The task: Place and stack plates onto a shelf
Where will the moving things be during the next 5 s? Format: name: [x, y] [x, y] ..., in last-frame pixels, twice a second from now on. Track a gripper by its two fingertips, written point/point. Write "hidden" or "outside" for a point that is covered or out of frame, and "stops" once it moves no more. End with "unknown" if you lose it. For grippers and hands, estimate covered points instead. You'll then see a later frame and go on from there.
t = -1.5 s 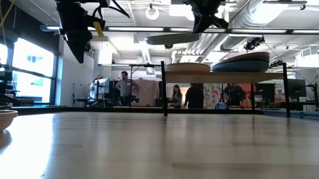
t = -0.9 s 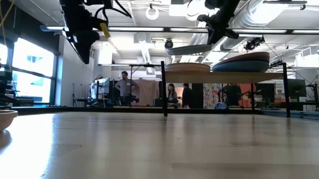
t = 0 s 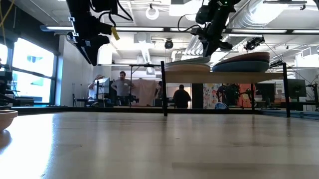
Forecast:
robot's right gripper: [204, 60]/[204, 60] [205, 67]/[205, 67] [203, 67]/[203, 67] [198, 66]/[201, 67] [203, 57]/[207, 59] [203, 54]/[207, 56] [205, 57]/[209, 58] [204, 61]/[208, 62] [202, 63]/[206, 65] [206, 65]/[210, 66] [207, 65]/[210, 66]

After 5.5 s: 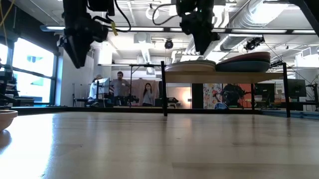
orange plate: [1, 120] [1, 120] [1, 120] [1, 120] [1, 120] [1, 121] [32, 102] [70, 77] [98, 66] [117, 65] [121, 66]
robot's left gripper: [80, 68]/[83, 67] [55, 61]/[55, 59] [8, 74]/[2, 72] outside outside outside outside [67, 72]/[67, 72] [96, 59]/[96, 59] [104, 60]/[104, 60] [102, 63]/[102, 63]
robot's right gripper: [198, 53]/[201, 55] [195, 37]/[198, 40] [202, 15]/[205, 21] [212, 2]/[215, 10] [212, 2]/[215, 9] [211, 3]/[214, 10] [207, 10]/[210, 15] [199, 21]/[202, 25] [185, 32]/[188, 35] [175, 29]/[177, 31] [172, 31]/[176, 34]

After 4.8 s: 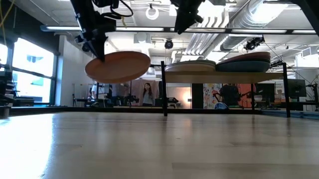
orange plate: [118, 67] [125, 65] [129, 62] [138, 52] [143, 41] [144, 41] [145, 40] [151, 42] [162, 42] [177, 43] [185, 46]
robot's left gripper: [103, 61]/[103, 61] [105, 62]/[105, 62] [109, 60]/[109, 60] [117, 54]/[117, 54] [122, 46]/[122, 46] [123, 45]/[123, 45] [123, 45]/[124, 44] [124, 43]/[127, 39] [121, 28]/[124, 24] [120, 30]/[123, 26] [118, 30]/[121, 28]
robot's right gripper: [176, 32]/[179, 34] [166, 34]/[170, 36] [160, 29]/[164, 33] [160, 29]/[165, 33] [161, 29]/[166, 33] [164, 31]/[164, 31] [164, 32]/[164, 32] [167, 36]/[167, 36] [176, 37]/[176, 37] [189, 41]/[189, 41] [198, 52]/[198, 52]

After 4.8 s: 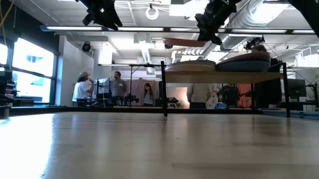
orange plate: [184, 42] [188, 51] [191, 59] [191, 62] [191, 62] stops
robot's right gripper: [195, 45]/[195, 45] [200, 61]/[200, 61] [204, 64]/[204, 64] [204, 66]/[204, 66] [201, 65]/[202, 66] [201, 62]/[204, 65] [204, 59]/[207, 62] [204, 64]/[207, 66] [206, 57]/[209, 59] [194, 41]/[196, 45] [195, 50]/[197, 53]

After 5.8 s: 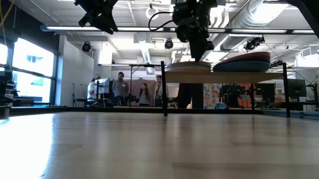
robot's left gripper: [113, 34]/[117, 32] [114, 34]/[117, 32] [113, 34]/[117, 33] [113, 35]/[117, 33] [113, 35]/[117, 33] [112, 35]/[116, 33] [113, 35]/[116, 33] [113, 35]/[116, 33] [111, 36]/[115, 34] [100, 29]/[104, 27] [87, 30]/[90, 27]
robot's right gripper: [194, 59]/[196, 62] [187, 55]/[190, 57] [187, 59]/[190, 61] [190, 57]/[193, 60] [201, 39]/[204, 42] [228, 50]/[232, 52] [243, 54]/[247, 56] [243, 57]/[247, 58] [237, 48]/[241, 50] [223, 20]/[225, 24] [225, 17]/[226, 22]

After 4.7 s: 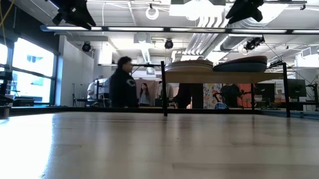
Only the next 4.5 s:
robot's left gripper: [93, 29]/[97, 27] [85, 35]/[88, 31] [89, 45]/[90, 42] [91, 59]/[91, 55] [91, 60]/[91, 57] [87, 72]/[88, 69] [86, 73]/[87, 71] stops
robot's right gripper: [226, 19]/[228, 23] [222, 19]/[223, 25] [224, 30]/[223, 36] [228, 31]/[226, 37] [233, 47]/[231, 52] [241, 69]/[237, 73] [245, 80]/[242, 84] [253, 98]/[251, 101] [253, 99]/[252, 103] [249, 89]/[248, 93]

